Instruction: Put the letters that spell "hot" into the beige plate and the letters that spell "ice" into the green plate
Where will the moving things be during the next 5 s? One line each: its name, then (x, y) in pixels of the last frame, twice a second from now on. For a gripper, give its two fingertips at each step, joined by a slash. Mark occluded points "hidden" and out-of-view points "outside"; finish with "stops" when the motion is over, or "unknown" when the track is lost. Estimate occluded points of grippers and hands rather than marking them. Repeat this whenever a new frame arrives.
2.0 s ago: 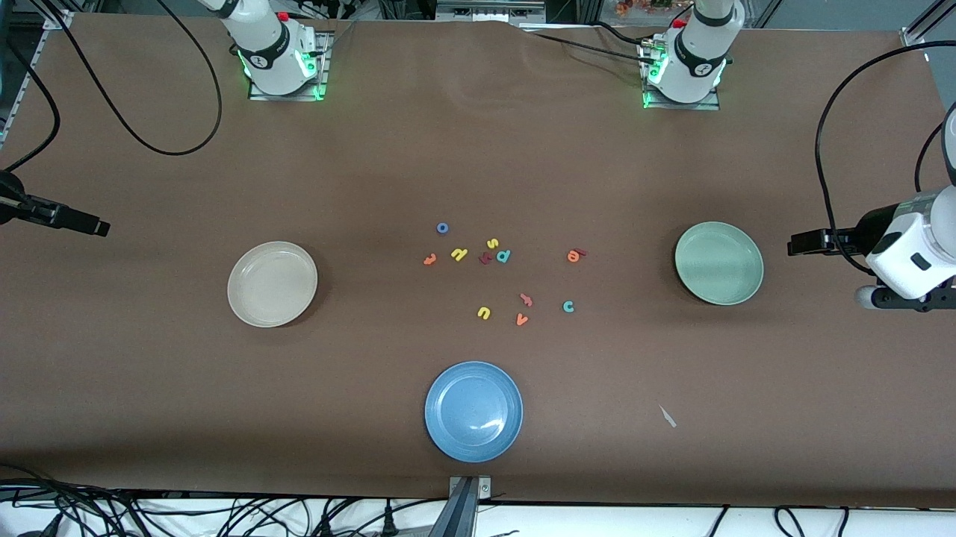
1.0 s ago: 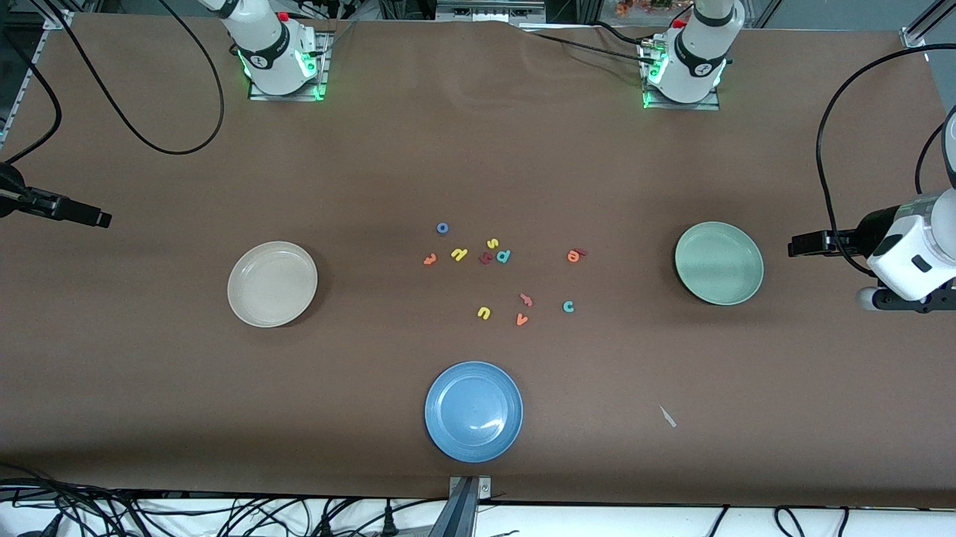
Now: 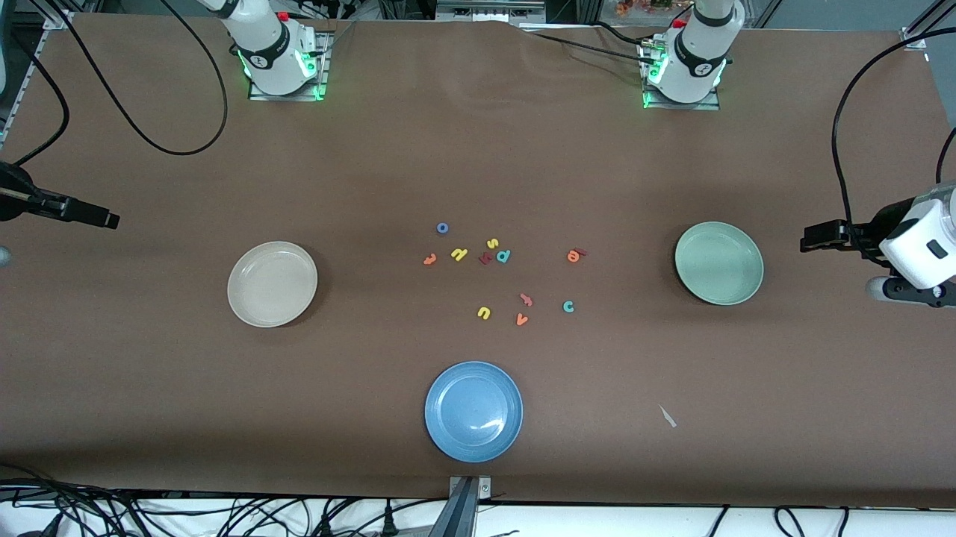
robot's right gripper: (67, 211)/(116, 223) (64, 214)/(115, 225) (64, 215)/(116, 226) (96, 223)/(149, 230) (103, 235)/(155, 242) (110, 244)/(162, 251) stops

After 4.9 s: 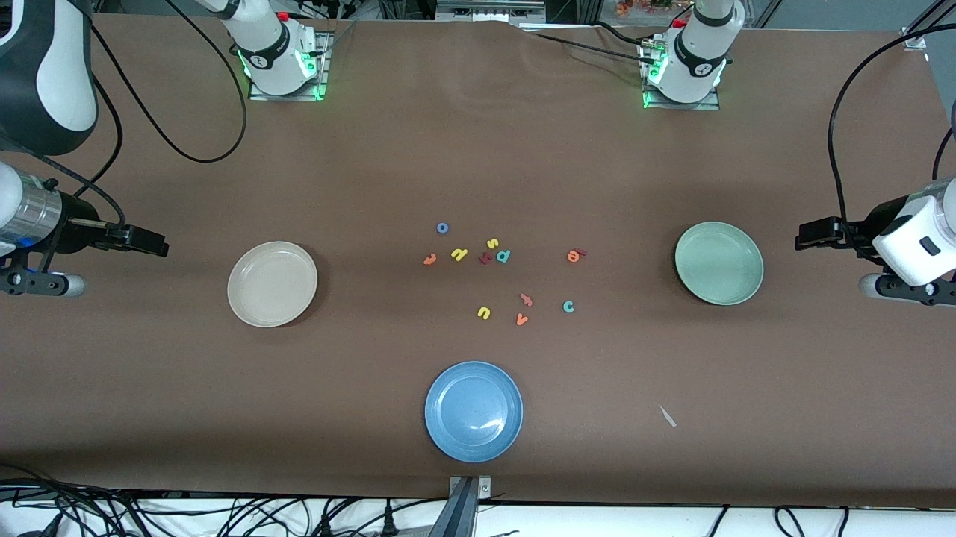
robot's left gripper: (799, 243)/(855, 251) (801, 244)/(857, 251) (763, 242)/(817, 247) (696, 238)/(744, 238) (624, 244)/(666, 240) (581, 244)/(618, 239) (564, 245)/(598, 240) (563, 259)/(595, 254) (560, 256)/(584, 252) stops
robot's right gripper: (111, 245)/(164, 251) (110, 245)/(163, 252) (97, 252)/(151, 258) (98, 260)/(152, 266) stops

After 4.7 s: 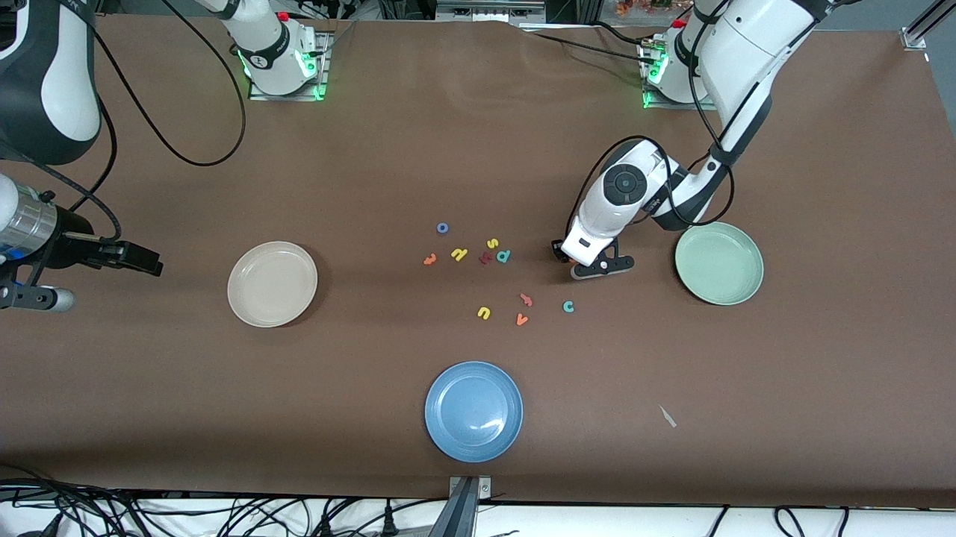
robot's left gripper: (564, 258)/(579, 255) (565, 258)/(578, 256) (565, 260)/(579, 258) (571, 264)/(586, 262) (579, 266)/(593, 263) (597, 272)/(612, 270) (638, 281)/(653, 279) (698, 271)/(714, 271) (741, 261)/(757, 263) (720, 266)/(735, 268) (712, 268)/(739, 273)
robot's right gripper: (104, 264)/(158, 270) (102, 260)/(155, 270) (103, 259)/(155, 270) (106, 258)/(157, 270) (108, 259)/(159, 271) (105, 258)/(156, 271) (104, 257)/(156, 266) (132, 257)/(184, 262) (193, 253)/(245, 255) (260, 249)/(310, 252) (324, 257)/(370, 262)

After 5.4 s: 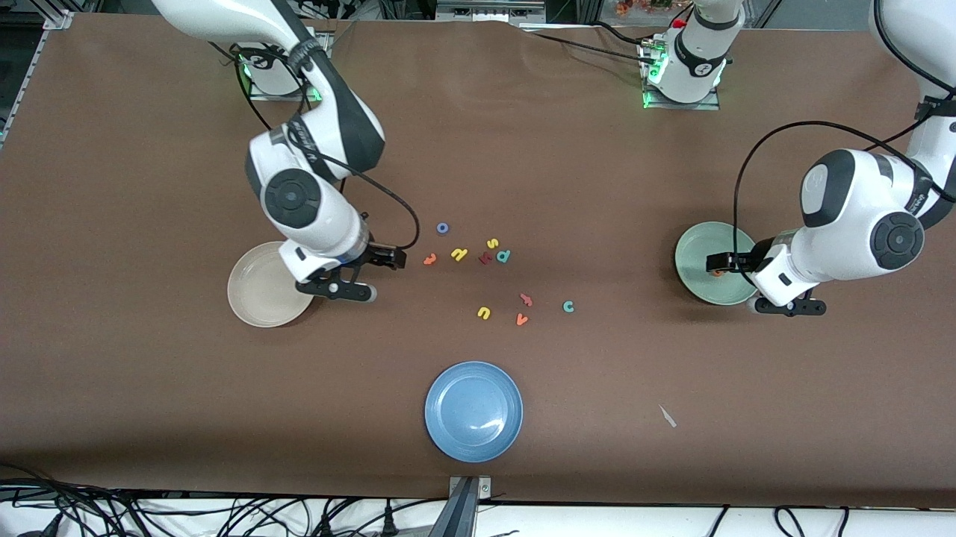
robot's left gripper: (707, 267)/(748, 268) (635, 287)/(671, 271) (583, 285)/(614, 266) (565, 298)/(591, 278) (558, 312)/(582, 291) (561, 309)/(575, 295) (561, 309)/(575, 295) (561, 308)/(572, 297) (562, 306)/(569, 299) (603, 304)/(612, 297) (684, 266)/(695, 262)
robot's right gripper: (350, 259)/(394, 266) (377, 276)/(417, 285) (401, 266)/(438, 277) (412, 267)/(447, 280) (414, 259)/(445, 273) (423, 251)/(448, 262) (409, 261)/(434, 273) (414, 260)/(438, 272) (418, 262)/(438, 272) (426, 261)/(440, 267) (430, 263)/(436, 266)

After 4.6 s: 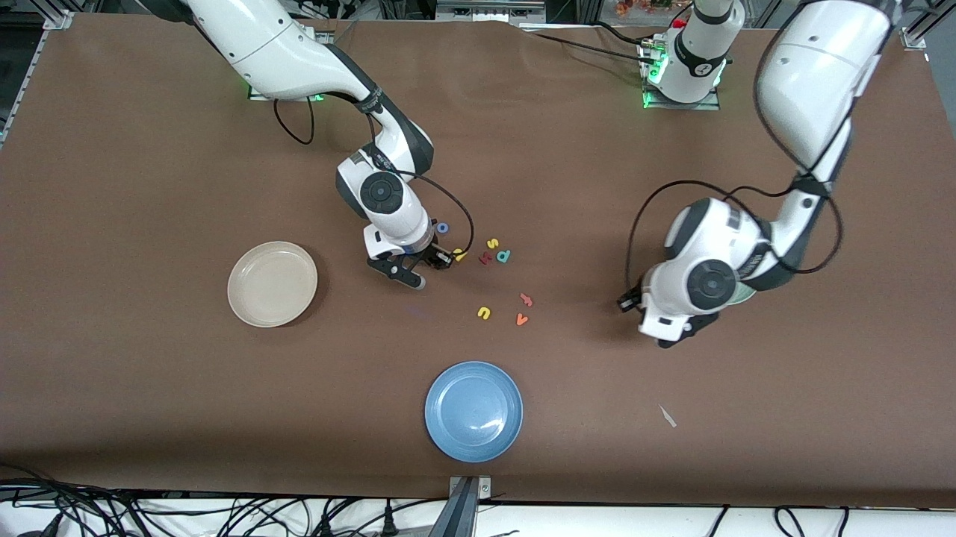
robot's left gripper: (626, 294)/(636, 289) (690, 258)/(701, 255) (705, 247)/(716, 245) (709, 257)/(744, 250) (753, 265)/(802, 257) (775, 268)/(828, 259) (777, 270)/(834, 268) (764, 267)/(818, 273) (777, 267)/(831, 273) stops
robot's right gripper: (431, 262)/(439, 265) (418, 263)/(425, 266) (331, 257)/(339, 260) (232, 275)/(241, 276) (217, 277)/(225, 278) (215, 278)/(229, 280) (232, 277)/(248, 280) (341, 274)/(357, 282) (410, 262)/(423, 273) (450, 250)/(465, 263) (454, 249)/(469, 261)

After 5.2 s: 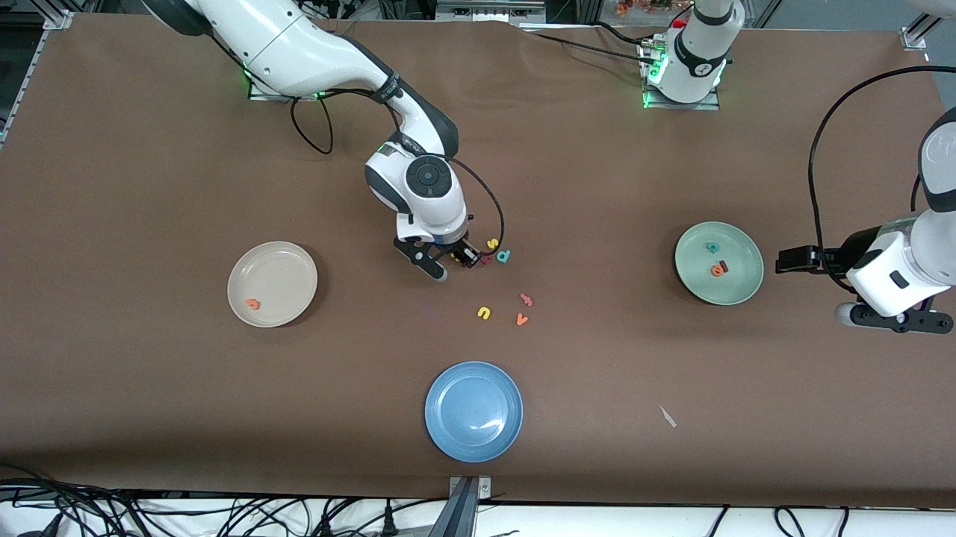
yellow letter h: hidden hidden (459, 254) (459, 254) hidden hidden hidden hidden hidden (297, 297) (297, 297)
robot's right gripper: (450, 251)/(466, 263) (450, 251)/(465, 262) (451, 251)/(466, 261) (454, 254)/(462, 260) (414, 277)/(423, 283) (345, 293)/(355, 299) (290, 294)/(301, 298) (275, 291)/(301, 301) (343, 279)/(366, 292) (414, 249)/(436, 265) (434, 232)/(454, 247)

